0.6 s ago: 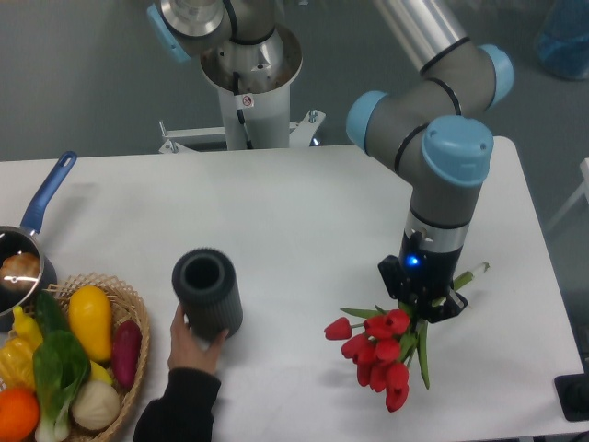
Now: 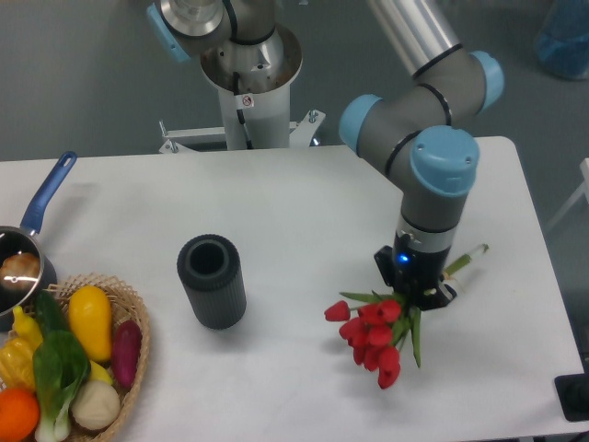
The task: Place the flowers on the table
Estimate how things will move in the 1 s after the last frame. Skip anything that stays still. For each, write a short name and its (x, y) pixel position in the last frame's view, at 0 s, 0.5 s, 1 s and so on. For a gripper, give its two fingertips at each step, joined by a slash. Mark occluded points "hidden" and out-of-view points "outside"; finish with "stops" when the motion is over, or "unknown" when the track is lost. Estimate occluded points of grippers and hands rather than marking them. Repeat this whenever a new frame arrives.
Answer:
red tulip bouquet: (385, 327) (370, 307) (360, 307)
black robot gripper: (404, 298)/(417, 308) (385, 284)/(402, 296) (375, 273)/(415, 303)

